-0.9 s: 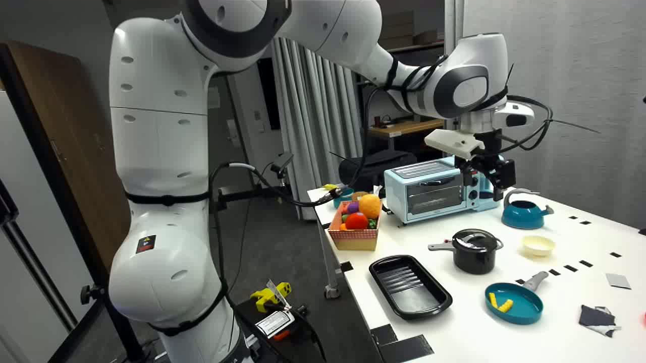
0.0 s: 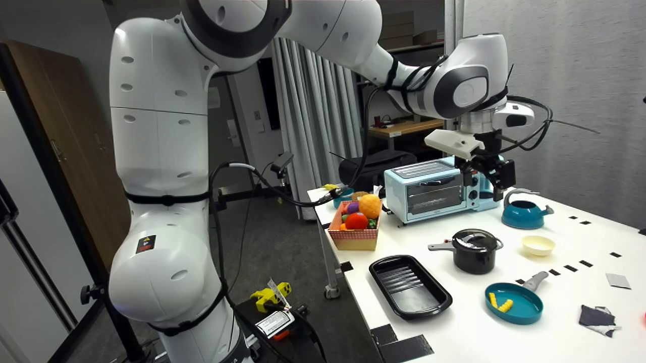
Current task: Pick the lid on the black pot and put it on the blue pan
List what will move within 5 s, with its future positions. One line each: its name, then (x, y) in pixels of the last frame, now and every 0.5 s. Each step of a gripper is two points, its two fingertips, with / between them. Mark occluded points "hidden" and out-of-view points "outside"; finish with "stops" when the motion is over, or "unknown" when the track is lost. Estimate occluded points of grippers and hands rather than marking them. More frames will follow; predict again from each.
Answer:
glass lid: (474, 241) (474, 241) (474, 241) (474, 241) (474, 241) (474, 241) (475, 241) (477, 241) (479, 240) (480, 238) (499, 241)
gripper: (498, 200)/(470, 186) (498, 200)/(470, 186) (498, 200)/(470, 186) (489, 215)/(462, 200) (477, 232)/(454, 217) (476, 241)/(454, 226) (477, 241)/(457, 227) (491, 242)/(476, 232) (490, 237)/(485, 234) (490, 235)/(486, 232) (507, 234)/(502, 231)

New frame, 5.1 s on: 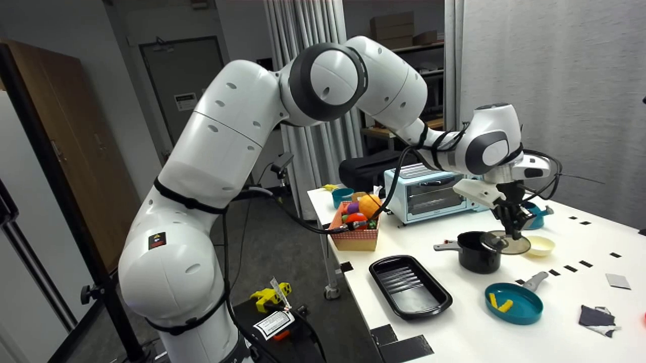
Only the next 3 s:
glass lid: (506, 242) (525, 265) (515, 286) (511, 294) stops
gripper: (516, 237)/(511, 235) (540, 260)/(534, 257) (527, 284)/(521, 280) (523, 290)/(517, 286) (532, 291)/(511, 277) (537, 261)/(506, 245) (517, 209)/(488, 198)

